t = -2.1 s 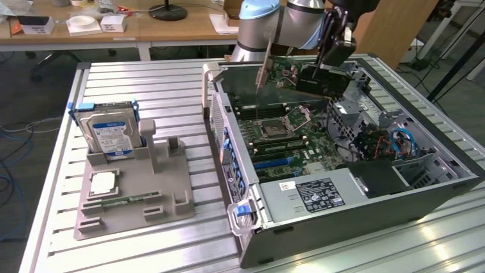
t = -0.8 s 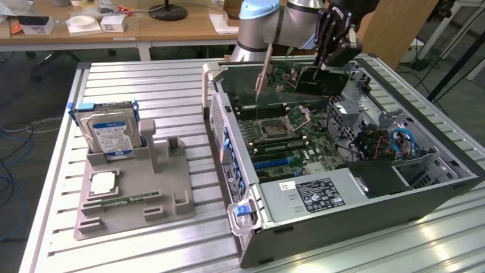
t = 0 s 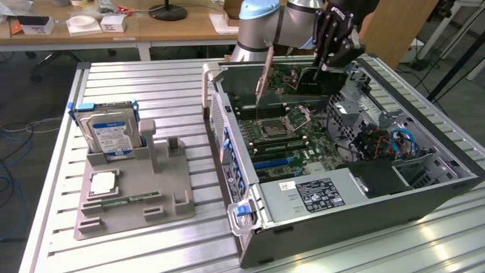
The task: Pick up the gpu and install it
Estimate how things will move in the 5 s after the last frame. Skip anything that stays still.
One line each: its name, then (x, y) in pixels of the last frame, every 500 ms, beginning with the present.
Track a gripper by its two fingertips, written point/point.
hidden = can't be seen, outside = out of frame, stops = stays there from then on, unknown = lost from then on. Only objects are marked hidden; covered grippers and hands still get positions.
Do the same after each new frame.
green graphics card with black cooler: (302, 80) (301, 81) (301, 82) (300, 84) (299, 88) (299, 89) (298, 93) (297, 97) stops
gripper: (315, 75)/(318, 80) (315, 75)/(318, 80) (315, 75)/(318, 81) (314, 79)/(317, 84) (313, 82)/(316, 88) (312, 84)/(316, 90) (312, 87)/(316, 92) (310, 91)/(314, 96) (309, 94)/(313, 99) stops

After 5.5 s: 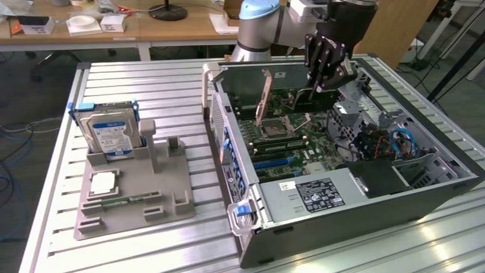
green graphics card with black cooler: (296, 101) (296, 101) (296, 101) (296, 102) (296, 102) (296, 104) (294, 108) (292, 112) (290, 115) stops
gripper: (309, 94)/(313, 100) (309, 94)/(313, 100) (309, 94)/(313, 99) (309, 94)/(313, 100) (310, 97)/(313, 102) (310, 97)/(313, 103) (308, 101)/(312, 107) (306, 105)/(310, 110) (302, 109)/(306, 114) stops

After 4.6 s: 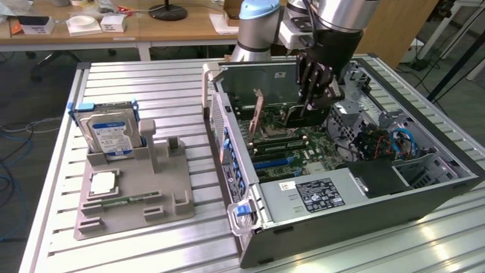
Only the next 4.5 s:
green graphics card with black cooler: (289, 118) (289, 118) (287, 122) (286, 125) (284, 128) (284, 130) (284, 131) (283, 132) stops
gripper: (301, 111)/(304, 116) (300, 111)/(304, 117) (299, 115)/(302, 120) (296, 118)/(300, 124) (295, 122)/(299, 127) (295, 122)/(298, 128) (295, 124)/(298, 129) (294, 127)/(297, 133) stops

